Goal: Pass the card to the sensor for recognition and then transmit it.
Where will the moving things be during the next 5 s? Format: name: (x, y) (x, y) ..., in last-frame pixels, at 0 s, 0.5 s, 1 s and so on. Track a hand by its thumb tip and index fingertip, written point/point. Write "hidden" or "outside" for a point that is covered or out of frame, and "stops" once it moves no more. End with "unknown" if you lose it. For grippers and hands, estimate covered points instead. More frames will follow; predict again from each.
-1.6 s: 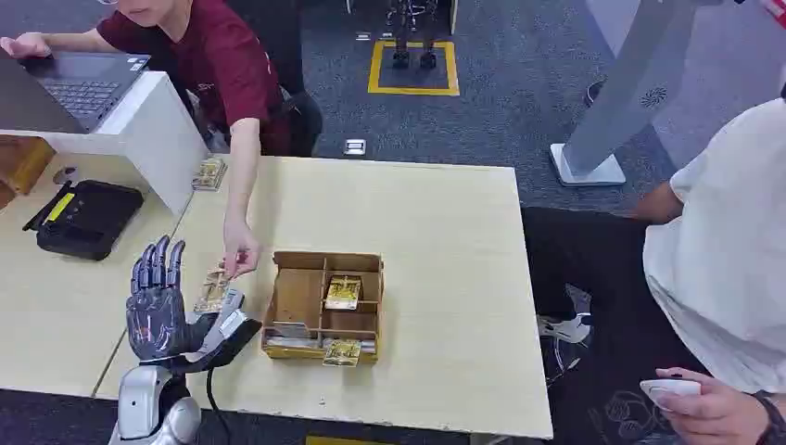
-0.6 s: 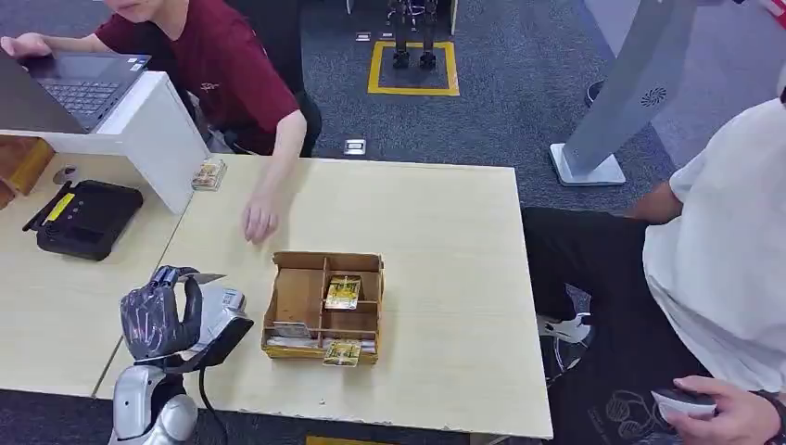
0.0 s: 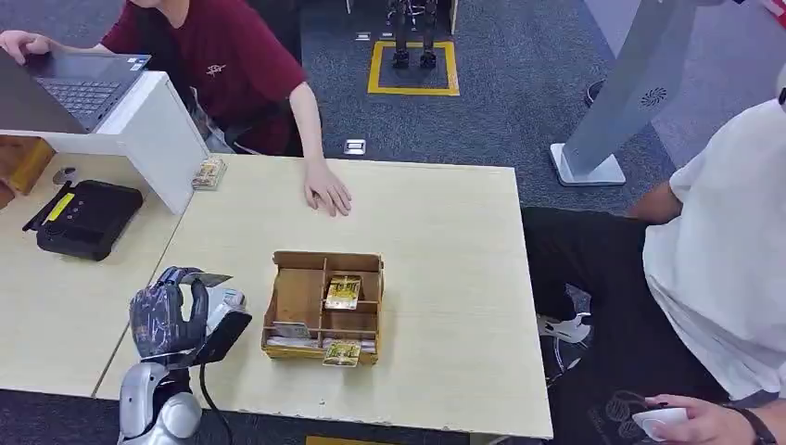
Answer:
yellow printed card: (210, 280) (184, 286) (166, 293) (182, 302) (197, 312) (209, 317) (215, 317) (217, 316) (217, 313) (216, 309) (221, 303)
white handheld controller: (663, 423) (650, 432) (637, 437) (626, 430) (615, 423) (607, 418) (602, 416) (596, 420) (594, 426) (594, 432) (595, 436)
five-fingered robot hand: (198, 282)/(200, 272) (175, 288)/(178, 278) (160, 296)/(163, 286) (176, 305)/(179, 295) (192, 315)/(195, 304) (204, 321)/(208, 310) (212, 321)/(215, 310) (215, 320)/(217, 309) (214, 317)/(217, 306) (214, 313)/(217, 303) (219, 308)/(222, 297)
right hand of person in red: (313, 207)/(332, 215) (315, 206)/(332, 215) (317, 204)/(333, 214) (319, 199)/(337, 208) (322, 194)/(341, 203) (323, 190)/(343, 199) (323, 189)/(343, 198) (323, 189)/(343, 198) (326, 193)/(345, 201) (330, 198)/(348, 206) (333, 202)/(351, 208)
left hand of person in red: (29, 48)/(21, 63) (45, 49)/(30, 60) (58, 50)/(38, 58) (59, 50)/(39, 58) (61, 50)/(40, 58) (60, 50)/(41, 58) (57, 50)/(42, 58) (56, 50)/(41, 58) (61, 54)/(47, 61) (69, 58)/(56, 64) (78, 63)/(65, 70)
hand of person in white: (647, 400)/(656, 431) (634, 413)/(639, 438) (622, 421)/(624, 441) (613, 414)/(613, 435) (605, 406)/(602, 429) (597, 401)/(593, 425) (591, 399)/(588, 423) (587, 404)/(582, 428) (587, 411)/(580, 433) (588, 417)/(579, 438) (589, 424)/(581, 442)

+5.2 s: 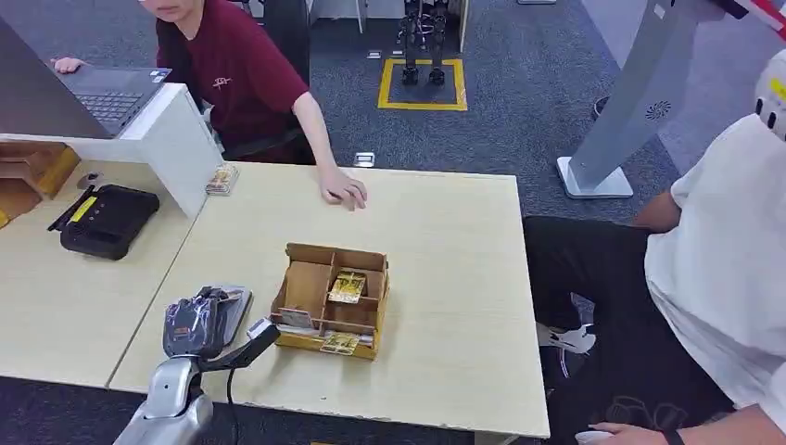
yellow printed card: (224, 299) (222, 300) (208, 301) (193, 269) (186, 207) (194, 187) (246, 197) (283, 192) (261, 188) (241, 184) (234, 177)
white handheld controller: (596, 438) (604, 428) (627, 392) (633, 353) (623, 326) (629, 329) (677, 328) (737, 313) (748, 308) (741, 305) (735, 298)
five-fingered robot hand: (222, 304)/(225, 293) (221, 305)/(224, 294) (203, 306)/(205, 295) (184, 274)/(187, 264) (175, 212)/(179, 202) (184, 194)/(180, 175) (210, 211)/(171, 164) (230, 244)/(183, 176) (250, 300)/(227, 231) (271, 346)/(268, 282) (290, 375)/(298, 314)
right hand of person in red: (335, 203)/(352, 209) (332, 205)/(348, 209) (298, 228)/(307, 237) (267, 243)/(275, 254) (234, 220)/(237, 229) (212, 181)/(203, 195) (257, 193)/(258, 205) (285, 193)/(296, 200) (260, 194)/(273, 200) (240, 190)/(252, 197) (235, 179)/(242, 188)
left hand of person in red: (83, 65)/(70, 73) (83, 69)/(70, 75) (69, 64)/(56, 70) (60, 61)/(47, 67) stops
hand of person in white: (589, 427)/(582, 443) (596, 408)/(585, 430) (619, 372)/(608, 396) (625, 333)/(616, 357) (615, 307)/(605, 329) (624, 309)/(607, 333) (680, 311)/(648, 328) (745, 305)/(706, 308) (757, 301)/(717, 302) (749, 297)/(711, 297) (743, 290)/(708, 287)

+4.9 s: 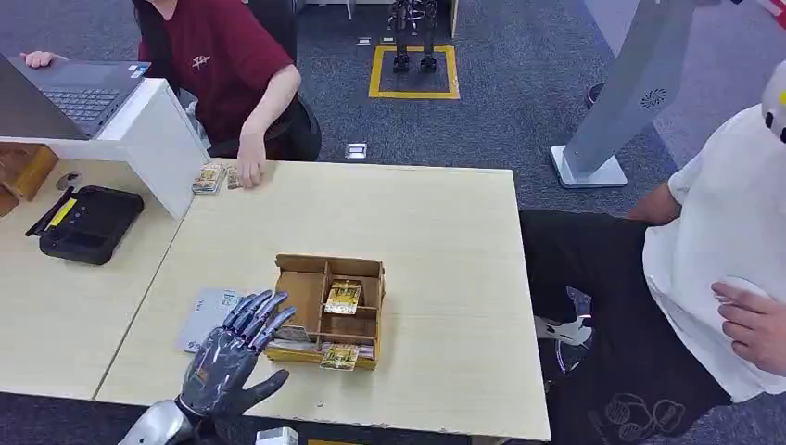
yellow printed card: (237, 177) (223, 177) (209, 177) stops
yellow printed card: (339, 356) (339, 356) (339, 356) (339, 356) (339, 356) (336, 359) (332, 361) (328, 361) (301, 325) (243, 225) (209, 149)
white handheld controller: (742, 297) (710, 300) (678, 302) (671, 303) (671, 302) (675, 301) (679, 301) (704, 291) (716, 271) (659, 266) (619, 273)
five-fingered robot hand: (286, 372)/(293, 311) (304, 387)/(316, 328) (322, 402)/(339, 344) (321, 398)/(338, 339) (324, 398)/(340, 339) (325, 386)/(338, 347) (326, 375)/(335, 354) (324, 365)/(331, 356) (295, 327)/(304, 317) (235, 225)/(243, 211) (203, 151)/(205, 130)
right hand of person in red: (238, 178)/(246, 187) (222, 181)/(229, 192) (206, 184)/(212, 197) (191, 187)/(199, 197) (185, 183)/(195, 197) (188, 182)/(198, 195) (191, 181)/(200, 194) (193, 181)/(199, 193) (193, 179)/(194, 193) (210, 159)/(206, 182) (233, 134)/(225, 167)
hand of person in white: (749, 289)/(714, 286) (717, 293)/(684, 290) (685, 296)/(655, 294) (678, 297)/(646, 296) (679, 296)/(648, 297) (685, 296)/(653, 297) (690, 296)/(658, 297) (717, 288)/(684, 290) (733, 270)/(701, 275) (681, 264)/(647, 273) (643, 270)/(608, 282)

